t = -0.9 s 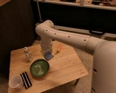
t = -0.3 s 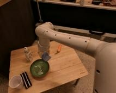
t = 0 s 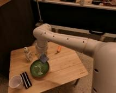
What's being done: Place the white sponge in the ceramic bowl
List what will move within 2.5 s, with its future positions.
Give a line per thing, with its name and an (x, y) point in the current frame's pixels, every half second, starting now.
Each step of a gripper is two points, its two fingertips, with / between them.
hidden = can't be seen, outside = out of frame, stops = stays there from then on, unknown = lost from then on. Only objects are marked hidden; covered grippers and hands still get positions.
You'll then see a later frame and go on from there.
blue-gray sponge: (44, 58) (41, 60) (39, 62) (39, 64) (38, 67) (37, 70)
robot's right gripper: (41, 58)/(40, 59) (38, 60)/(37, 61) (37, 62)/(35, 63) (40, 62)/(32, 66) (42, 62)/(30, 67) (43, 62)/(30, 67)

